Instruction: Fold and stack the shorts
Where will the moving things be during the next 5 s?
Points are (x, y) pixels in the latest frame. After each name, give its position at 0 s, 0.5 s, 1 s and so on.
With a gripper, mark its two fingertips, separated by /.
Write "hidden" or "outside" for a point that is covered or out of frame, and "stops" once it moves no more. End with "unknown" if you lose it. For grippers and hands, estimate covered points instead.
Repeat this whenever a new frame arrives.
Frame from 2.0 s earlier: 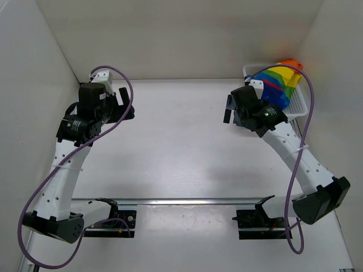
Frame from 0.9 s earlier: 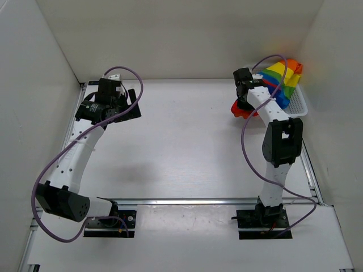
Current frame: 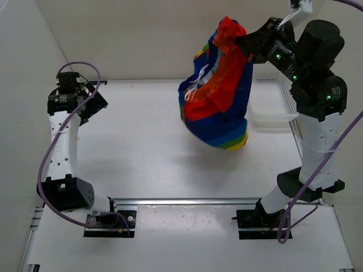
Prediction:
rainbow striped shorts: (217, 90) (200, 148) (200, 149) (200, 149) (197, 149) (196, 149) (190, 135) (197, 124) (197, 127) (191, 115) (181, 94)
robot's left gripper: (88, 119)/(104, 106) (107, 119)/(123, 109) (108, 147)/(123, 136) (107, 148)/(121, 136) (107, 149)/(121, 137) (107, 149)/(122, 137) (117, 148)/(131, 138) (132, 144)/(146, 135) (155, 146)/(171, 141) (170, 149)/(170, 149) (136, 83)/(141, 81)
robot's right gripper: (237, 38)/(237, 38) (228, 94)/(241, 100) (173, 131)/(186, 127) (175, 145)/(183, 142) (166, 141)/(175, 138) (170, 134)/(170, 134) (214, 73)/(214, 73) (254, 139)/(254, 139) (254, 131)/(254, 131) (250, 124)/(250, 124) (248, 68)/(248, 68)

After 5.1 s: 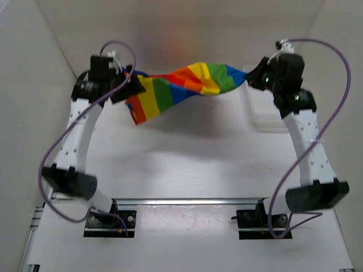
rainbow striped shorts: (179, 88) (181, 120) (181, 120) (181, 119) (177, 109) (180, 106) (181, 128) (181, 128) (181, 125) (177, 115) (180, 120)
robot's left gripper: (129, 96)/(144, 90) (128, 140)/(134, 136) (128, 150)/(143, 142) (138, 139)/(138, 139) (135, 106)/(135, 106) (134, 137)/(137, 136) (132, 164)/(144, 156) (136, 189)/(146, 181) (145, 171)/(145, 171) (126, 86)/(126, 86) (150, 140)/(150, 139)
robot's right gripper: (246, 75)/(246, 75) (242, 150)/(251, 154) (228, 154)/(238, 162) (223, 154)/(231, 161) (221, 127)/(221, 127) (232, 131)/(232, 131) (233, 155)/(244, 163) (230, 158)/(239, 165) (229, 154)/(229, 154) (221, 82)/(221, 82) (226, 117)/(226, 117)

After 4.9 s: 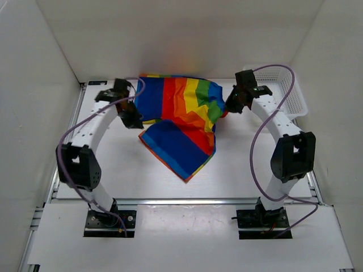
rainbow striped shorts: (180, 120) (180, 122) (180, 124) (179, 124) (172, 128) (171, 127) (171, 127) (171, 117) (173, 125) (173, 131) (162, 131)
robot's left gripper: (143, 127)/(143, 127) (156, 179)/(174, 174) (166, 188)/(181, 186) (160, 178)/(160, 178) (119, 163)/(132, 154) (120, 181)/(130, 166) (121, 178)/(128, 167) (120, 154)/(120, 154) (109, 142)/(109, 142) (109, 142)/(109, 142) (121, 93)/(121, 93)
robot's right gripper: (225, 109)/(225, 109) (229, 122)/(229, 122) (230, 136)/(230, 136) (229, 139)/(229, 139) (213, 164)/(213, 164) (210, 160)/(210, 160) (210, 160)/(210, 160) (213, 152)/(213, 152) (219, 152)/(219, 152) (233, 158)/(233, 158) (234, 142)/(234, 142)

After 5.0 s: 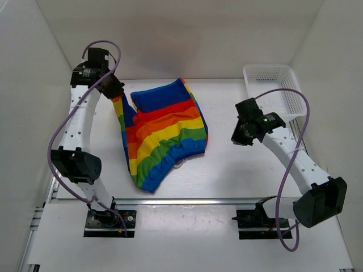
rainbow striped shorts: (162, 131) (158, 133) (158, 130) (170, 125) (173, 125) (174, 125) (178, 128) (177, 120) (181, 113) (185, 110) (185, 110)
robot's left gripper: (121, 93)/(121, 93) (115, 104)/(115, 104) (107, 115)/(107, 115) (118, 129)/(118, 129) (126, 134)/(126, 134) (125, 133)/(125, 133) (119, 136)/(119, 136) (129, 98)/(129, 98) (143, 79)/(143, 79) (147, 77)/(160, 70) (119, 94)/(131, 86)
robot's right gripper: (234, 142)/(234, 142) (177, 153)/(188, 151) (179, 148)/(189, 148) (196, 132)/(207, 133) (204, 167)/(211, 176) (204, 166)/(205, 167) (217, 166)/(217, 166) (232, 141)/(232, 141) (235, 115)/(235, 115) (228, 100)/(239, 108) (227, 115)/(240, 124)

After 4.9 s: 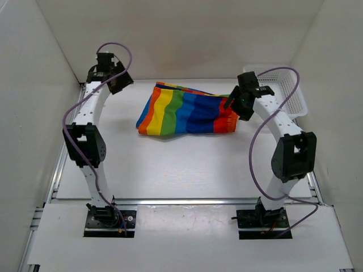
rainbow striped shorts: (185, 110) (185, 111) (182, 111) (176, 129) (175, 139) (175, 141) (175, 141) (175, 140) (174, 135) stops
robot's left gripper: (123, 89)/(134, 82) (138, 106)/(149, 97) (142, 126)/(148, 122) (135, 143)/(135, 143) (132, 149)/(134, 148) (132, 129)/(140, 125) (139, 117)/(147, 113) (145, 120)/(145, 120) (144, 103)/(144, 103) (140, 115)/(153, 108) (120, 123)/(133, 115)
robot's right gripper: (226, 110)/(239, 118) (224, 124)/(236, 133) (222, 125)/(224, 127) (220, 141)/(220, 141) (215, 158)/(231, 163) (217, 141)/(234, 147) (219, 143)/(236, 148) (221, 143)/(237, 148) (220, 143)/(237, 148) (221, 143)/(238, 148) (225, 143)/(241, 152)

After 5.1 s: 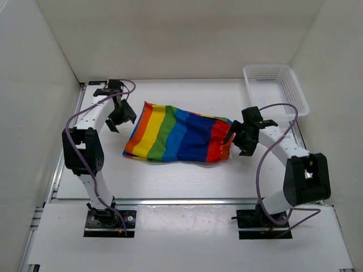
rainbow striped shorts: (176, 135) (171, 132) (182, 136) (185, 136) (188, 135) (194, 137) (210, 147) stops
robot's left gripper: (119, 131)/(133, 123) (122, 139)/(134, 132) (123, 148)/(135, 142) (146, 146)/(146, 146) (153, 146)/(153, 146) (152, 148)/(152, 148) (164, 127)/(164, 127) (171, 147)/(171, 147) (171, 144)/(171, 144) (172, 141)/(172, 141) (181, 128)/(181, 128)
robot's right gripper: (224, 144)/(239, 153) (216, 146)/(221, 149) (232, 149)/(232, 149) (246, 129)/(246, 129) (219, 119)/(219, 119) (242, 137)/(247, 138) (249, 139)/(254, 140) (236, 149)/(236, 149) (243, 134)/(243, 134) (245, 144)/(245, 144) (255, 141)/(255, 141)

